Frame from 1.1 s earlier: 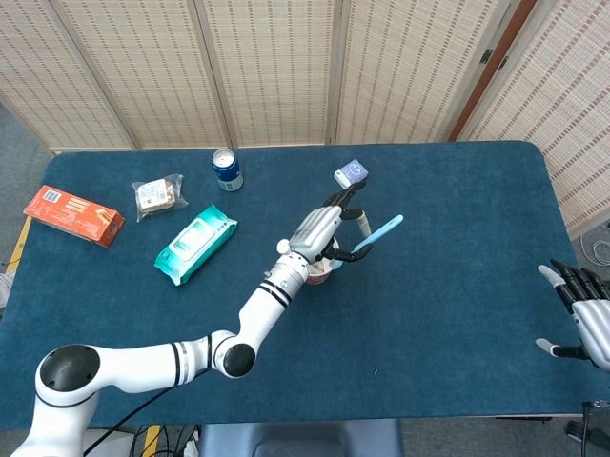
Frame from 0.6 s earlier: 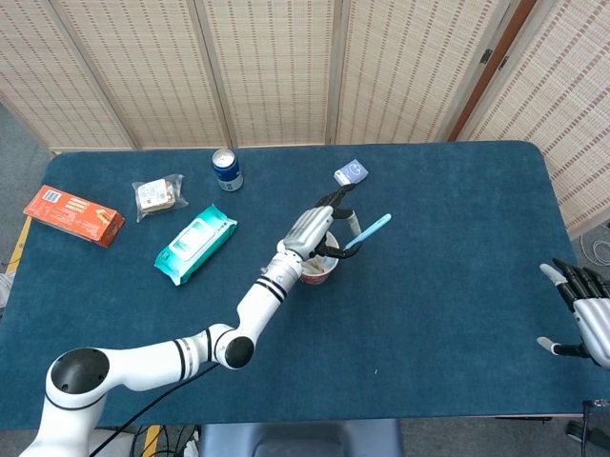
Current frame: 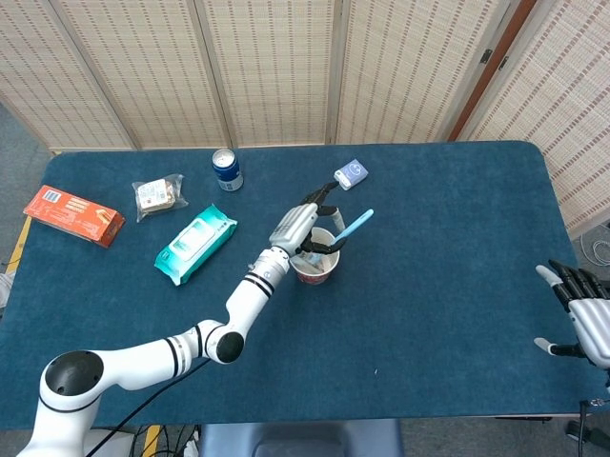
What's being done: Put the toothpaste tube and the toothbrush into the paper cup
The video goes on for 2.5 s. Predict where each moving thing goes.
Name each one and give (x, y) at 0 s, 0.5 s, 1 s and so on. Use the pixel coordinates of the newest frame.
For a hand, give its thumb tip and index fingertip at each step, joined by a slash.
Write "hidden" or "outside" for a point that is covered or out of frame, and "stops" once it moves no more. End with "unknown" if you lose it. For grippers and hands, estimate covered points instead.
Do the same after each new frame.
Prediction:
light blue toothbrush: (343, 234) (342, 243) (322, 265) stops
left robot hand: (344, 240)/(342, 229) (339, 242)/(346, 233) (338, 244)/(347, 231) (330, 257)/(341, 238) (261, 251)/(272, 202) (188, 271)/(195, 220)
right robot hand: (536, 341)/(538, 268) (536, 341)/(538, 268) (534, 342)/(535, 268) (532, 344)/(532, 270) (525, 346)/(522, 274) (529, 338)/(529, 266)

